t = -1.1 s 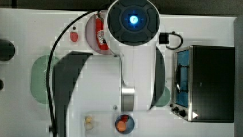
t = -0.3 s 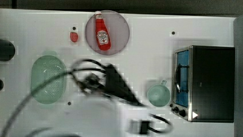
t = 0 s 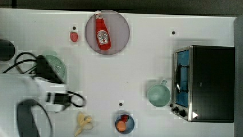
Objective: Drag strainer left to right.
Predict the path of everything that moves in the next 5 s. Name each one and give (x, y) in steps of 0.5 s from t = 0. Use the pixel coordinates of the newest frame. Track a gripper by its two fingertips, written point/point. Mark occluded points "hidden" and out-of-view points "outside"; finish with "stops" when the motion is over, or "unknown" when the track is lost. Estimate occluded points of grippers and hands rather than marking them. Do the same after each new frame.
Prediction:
green oval strainer: (49, 79) (49, 79) (49, 79) (54, 80) (58, 80) (60, 80) (67, 78) (80, 77) (95, 77) (107, 77) (116, 76)
gripper: (68, 97)/(53, 77) (40, 105)/(34, 85) (47, 101)/(45, 84) (62, 92)/(62, 76) (69, 87)/(70, 71) (72, 89)/(72, 74) (81, 91)/(82, 76) (93, 90)/(94, 75) (109, 89)/(110, 74) (118, 90)/(118, 75) (128, 88)/(127, 73)

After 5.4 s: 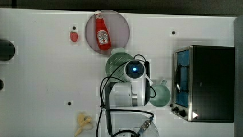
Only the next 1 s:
green oval strainer: (123, 76) (132, 76) (134, 77)
gripper: (135, 87)/(135, 72) (142, 90)/(143, 75) (144, 91)/(137, 74)

